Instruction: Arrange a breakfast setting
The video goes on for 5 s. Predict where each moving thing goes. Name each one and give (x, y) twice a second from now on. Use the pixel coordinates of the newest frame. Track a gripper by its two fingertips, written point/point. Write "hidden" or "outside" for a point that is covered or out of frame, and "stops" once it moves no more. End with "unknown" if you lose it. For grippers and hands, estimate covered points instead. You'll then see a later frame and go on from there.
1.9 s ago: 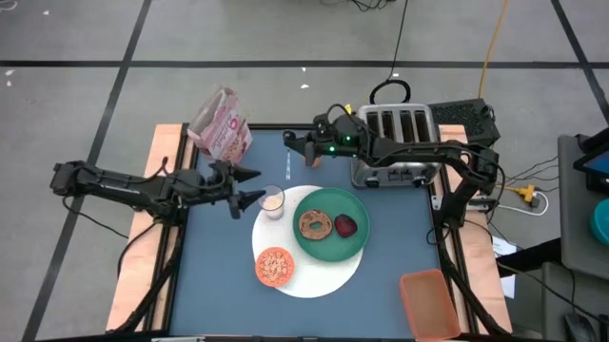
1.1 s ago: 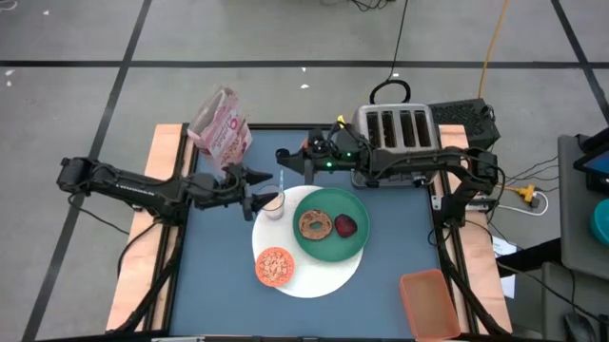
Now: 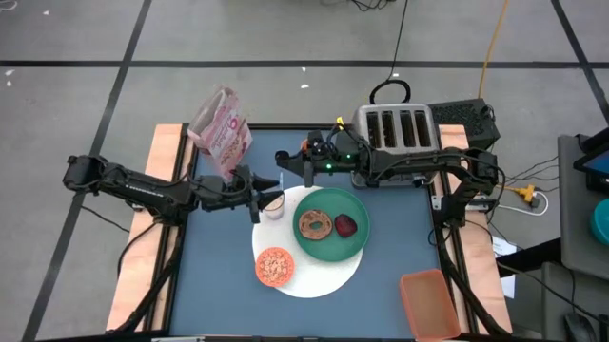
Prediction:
metal spoon with light blue handle: (282, 175) (281, 177) (281, 177) (281, 177) (281, 177) (280, 178) (273, 179) (255, 182) (244, 199) (243, 228) (244, 236)
robot's left gripper: (280, 183)/(283, 193) (280, 185)/(282, 192) (281, 188)/(282, 191) (281, 189)/(282, 190) (282, 189)/(282, 190) (282, 189)/(282, 191) (275, 186)/(276, 188) (255, 198)/(255, 199) (244, 216)/(244, 217) (241, 246)/(242, 246) (245, 262)/(245, 262)
robot's right gripper: (277, 162)/(277, 162) (277, 162)/(277, 162) (277, 162)/(277, 162) (277, 162)/(277, 162) (276, 162)/(277, 161) (277, 168)/(278, 162) (280, 173)/(279, 166) stops

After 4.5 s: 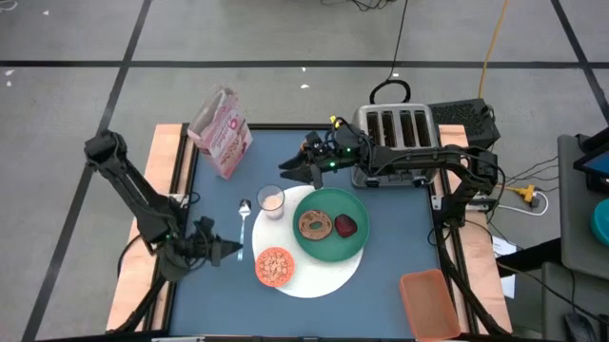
metal spoon with light blue handle: (243, 228) (244, 236) (245, 244) (247, 251) stops
robot's left gripper: (241, 246)/(242, 246) (245, 262)/(245, 262) (245, 267)/(246, 267) stops

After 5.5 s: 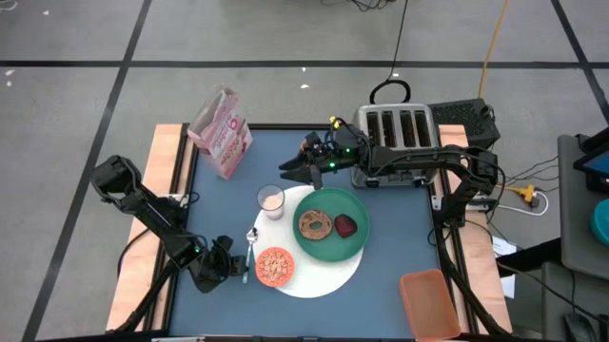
robot's left gripper: (245, 271)/(248, 271) (245, 271)/(248, 270) (246, 266)/(249, 265) (243, 264)/(251, 263) (240, 266)/(246, 269) (239, 228)/(244, 241) (236, 171)/(241, 190) (223, 146)/(228, 166) (224, 163)/(227, 181) (233, 166)/(238, 182) (225, 165)/(230, 180)
robot's right gripper: (280, 175)/(280, 168) (281, 175)/(280, 169) (281, 175)/(280, 169) (281, 175)/(280, 169) (281, 175)/(280, 169) (281, 176)/(280, 169) (281, 175)/(280, 169) (303, 168)/(297, 162) (351, 146)/(341, 138) (382, 141)/(373, 131) (399, 148)/(392, 136)

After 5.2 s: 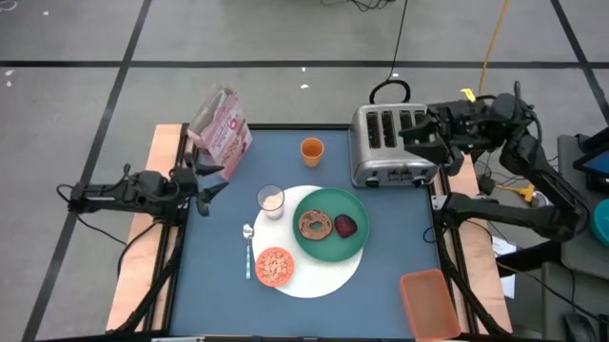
robot's right gripper: (403, 147)/(398, 135) (412, 151)/(407, 138) (397, 162)/(392, 150) (393, 173)/(389, 161) (390, 184)/(387, 172) (386, 194)/(383, 182) (378, 200)/(377, 188) (374, 204)/(374, 193) (373, 212)/(373, 200) stops

